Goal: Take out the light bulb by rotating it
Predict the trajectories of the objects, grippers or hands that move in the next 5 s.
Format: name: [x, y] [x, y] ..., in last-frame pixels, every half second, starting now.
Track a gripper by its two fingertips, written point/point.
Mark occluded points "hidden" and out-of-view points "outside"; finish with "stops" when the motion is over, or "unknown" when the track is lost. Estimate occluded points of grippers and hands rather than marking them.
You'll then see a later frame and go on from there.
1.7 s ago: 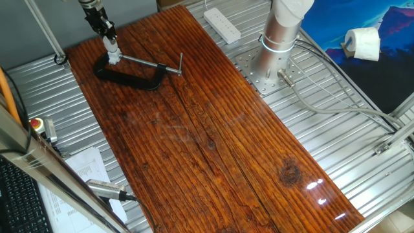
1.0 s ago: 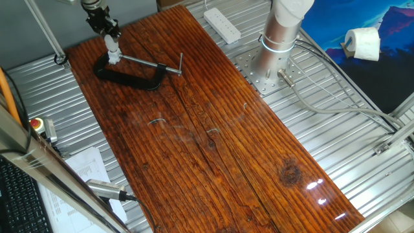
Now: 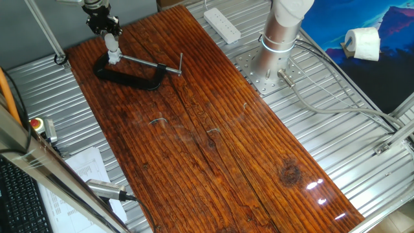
gripper: [117, 41]/[107, 41] [117, 40]/[106, 41] [117, 40]/[106, 42] [116, 39]/[107, 43] [116, 39]/[107, 44] [116, 38]/[107, 44] [115, 38]/[108, 44] [114, 39]/[107, 45] [115, 37]/[103, 46] [114, 37]/[96, 45] [112, 40]/[98, 44]

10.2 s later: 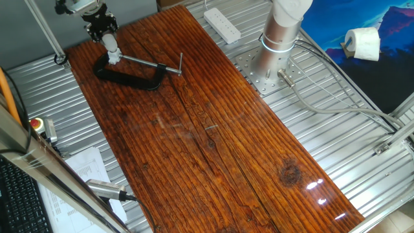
gripper: [114, 40]/[106, 45] [114, 39]/[106, 46] [114, 39]/[106, 46] [114, 39]/[104, 46] [115, 38]/[97, 46] [114, 40]/[95, 43] [112, 44]/[99, 42] [113, 45]/[101, 42] stops

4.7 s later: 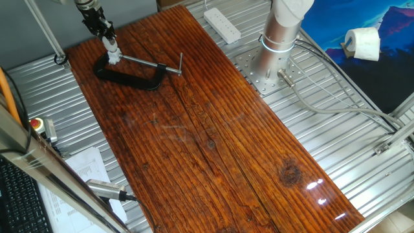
gripper: [113, 45]/[104, 42] [113, 45]/[105, 42] [114, 44]/[105, 43] [115, 42]/[105, 43] [115, 42]/[105, 44] [115, 41]/[105, 45] [115, 41]/[106, 46] [116, 40]/[107, 46] [116, 41]/[107, 46] [115, 42]/[107, 47] [115, 39]/[99, 48]

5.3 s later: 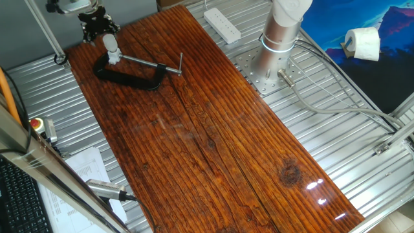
gripper: [115, 40]/[97, 47] [115, 43]/[97, 44] [113, 44]/[100, 44] [115, 44]/[102, 43] [116, 43]/[103, 42] [115, 43]/[104, 42] [115, 43]/[105, 42] stops

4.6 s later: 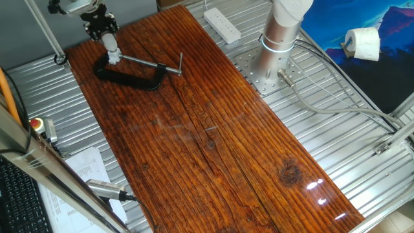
gripper: [115, 40]/[105, 44] [115, 39]/[106, 45] [114, 39]/[106, 45] [114, 39]/[106, 46] [115, 39]/[106, 45] [115, 38]/[102, 47] [115, 36]/[93, 47] [114, 41]/[96, 45] [116, 43]/[98, 42] [114, 45]/[102, 42] [114, 45]/[104, 42]

